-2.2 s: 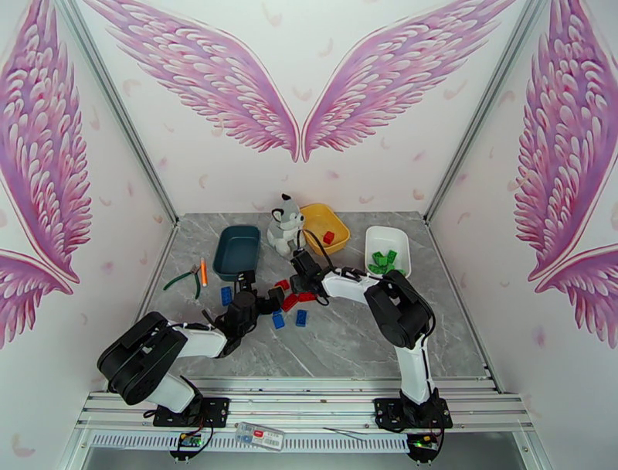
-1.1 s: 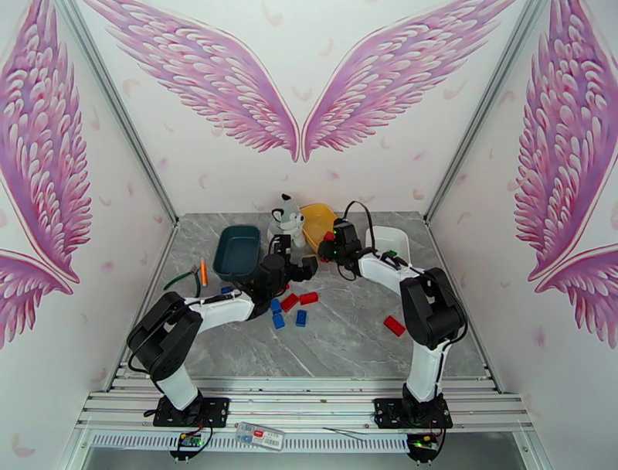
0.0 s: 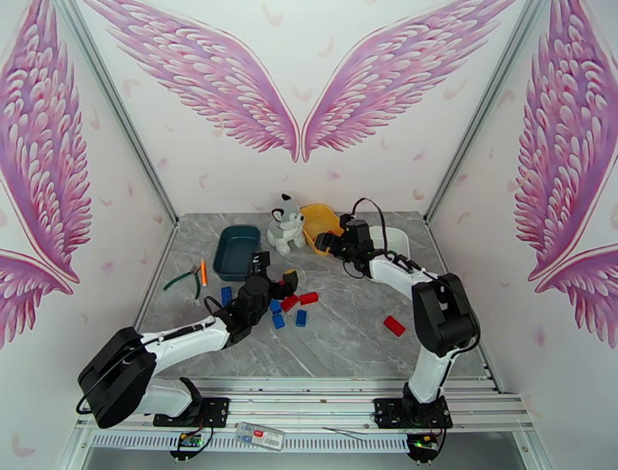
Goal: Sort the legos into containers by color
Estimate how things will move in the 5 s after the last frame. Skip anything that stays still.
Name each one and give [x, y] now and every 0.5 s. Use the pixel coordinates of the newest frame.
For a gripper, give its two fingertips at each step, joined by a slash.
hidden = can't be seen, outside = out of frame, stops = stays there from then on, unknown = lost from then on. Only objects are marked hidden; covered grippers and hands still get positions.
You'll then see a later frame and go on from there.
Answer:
long red lego brick: [308, 298] hidden hidden [306, 298] hidden hidden hidden [321, 228] [314, 229] stops
left gripper: [267, 271]/[292, 272] [252, 287]/[277, 286] [241, 300]/[265, 298] [244, 301]/[268, 300] [249, 300]/[272, 300] [264, 289]/[287, 291] [283, 261]/[306, 262] [286, 249]/[309, 250] [273, 258]/[296, 259] [270, 271]/[292, 274] [279, 284]/[296, 290]
right gripper: [318, 241]/[334, 234] [307, 276]/[322, 268] [298, 305]/[312, 295] [296, 306]/[308, 297] [295, 305]/[306, 298] [304, 295]/[315, 289] [318, 260]/[329, 254] [318, 226]/[332, 220] [316, 221]/[334, 215] [319, 248]/[338, 241] [323, 285]/[343, 278]

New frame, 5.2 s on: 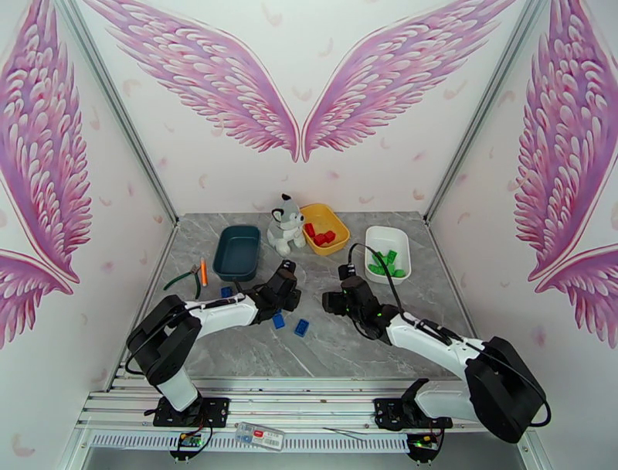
long red lego brick: hidden hidden hidden hidden hidden [308, 263] hidden hidden [320, 237] stops
left gripper: [282, 289]/[298, 297] [280, 294]/[296, 302] [281, 296]/[295, 303] [282, 297]/[295, 303] [290, 283]/[302, 288] [308, 250]/[319, 254] [314, 232]/[330, 235] [312, 234]/[333, 237] [306, 252]/[329, 257] [291, 266]/[311, 273] [275, 281]/[293, 289]
right gripper: [324, 300]/[345, 293] [325, 301]/[346, 294] [326, 302]/[347, 295] [326, 302]/[347, 296] [324, 299]/[346, 293] [332, 294]/[355, 290] [347, 296]/[370, 295] [348, 300]/[371, 298] [340, 301]/[363, 298] [322, 305]/[344, 299] [304, 309]/[324, 301]

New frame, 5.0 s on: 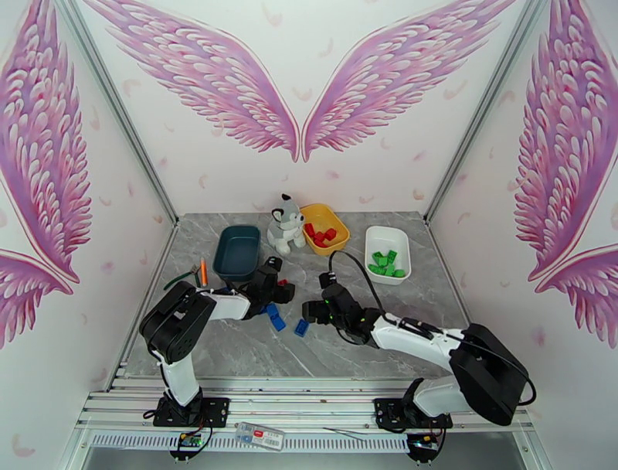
small red lego brick: [282, 285] hidden hidden hidden hidden [307, 275] hidden [338, 236] stops
left gripper: [275, 281]/[293, 289] [278, 278]/[295, 284] [281, 280]/[295, 286] [288, 283]/[300, 290] [296, 277]/[307, 283] [306, 257]/[317, 262] [314, 229]/[329, 232] [315, 235]/[336, 239] [307, 271]/[328, 278] [291, 299]/[313, 306] [291, 302]/[313, 309]
right gripper: [304, 309]/[324, 301] [306, 308]/[327, 300] [307, 308]/[328, 300] [310, 307]/[330, 299] [316, 300]/[336, 293] [327, 294]/[349, 288] [341, 293]/[364, 290] [349, 296]/[371, 293] [366, 298]/[386, 298] [380, 306]/[396, 309] [368, 309]/[384, 313]

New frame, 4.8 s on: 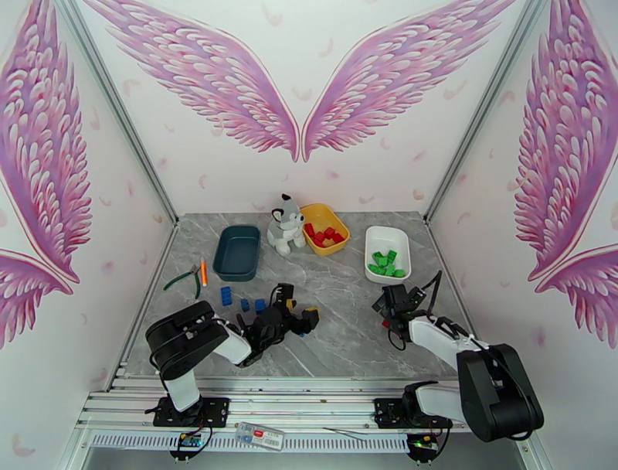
long red lego brick: [392, 325] [358, 325] [331, 328] hidden hidden hidden hidden hidden [332, 319] [329, 270] [323, 238]
left gripper: [291, 303]/[313, 309] [288, 301]/[311, 307] [283, 300]/[307, 306] [281, 300]/[306, 306] [279, 300]/[304, 306] [276, 301]/[301, 306] [273, 301]/[299, 306] [273, 295]/[297, 299] [274, 284]/[297, 289] [278, 257]/[301, 259] [260, 265]/[284, 266]
right gripper: [377, 309]/[392, 313] [345, 313]/[361, 314] [317, 323]/[332, 318] [318, 329]/[333, 322] [319, 329]/[334, 322] [317, 328]/[331, 322] [315, 327]/[328, 321] [318, 323]/[329, 318] [322, 317]/[334, 312] [322, 267]/[333, 262] [316, 225]/[331, 219]

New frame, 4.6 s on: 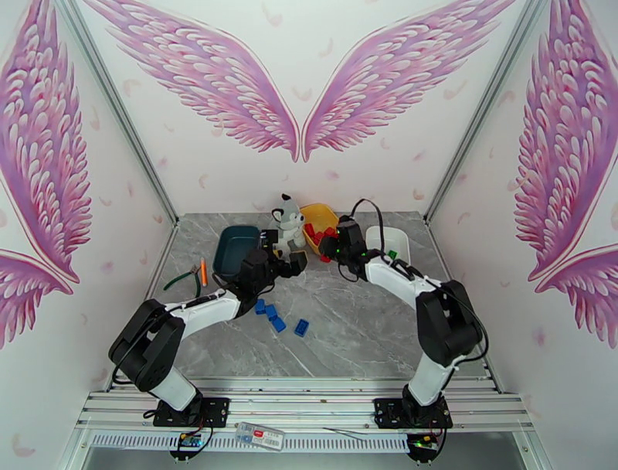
long red lego brick: [327, 256] [322, 233] stops
left gripper: [278, 251]/[301, 253] [255, 268]/[279, 269] [237, 282]/[258, 284] [221, 293]/[239, 295] [222, 296]/[237, 299] [225, 295]/[238, 299] [228, 296]/[239, 300] [230, 276]/[244, 280] [233, 251]/[249, 255] [234, 268]/[253, 272] [238, 303]/[257, 306]
right gripper: [322, 252]/[332, 248] [315, 218]/[331, 212] [299, 262]/[318, 254] [287, 301]/[307, 291] [287, 307]/[308, 295] [289, 307]/[309, 296] [296, 304]/[317, 294] [294, 306]/[315, 296] [291, 310]/[311, 299] [290, 312]/[310, 301] [284, 323]/[303, 310]

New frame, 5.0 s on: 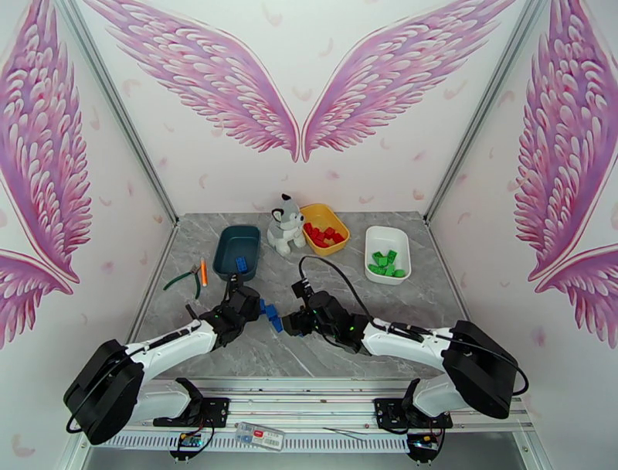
left gripper: [238, 303]/[257, 306] [240, 303]/[255, 306] [241, 303]/[254, 306] [242, 304]/[252, 307] [238, 304]/[247, 307] [234, 265]/[243, 268] [234, 251]/[252, 255] [242, 272]/[258, 277] [248, 288]/[263, 294] [248, 286]/[262, 292] [247, 284]/[260, 289]
right gripper: [284, 323]/[303, 310] [282, 325]/[301, 313] [281, 327]/[299, 315] [279, 330]/[297, 317] [279, 330]/[297, 317] [273, 323]/[293, 310] [270, 315]/[291, 303] [277, 319]/[297, 306] [281, 322]/[301, 310] [277, 323]/[297, 311] [274, 324]/[293, 312]

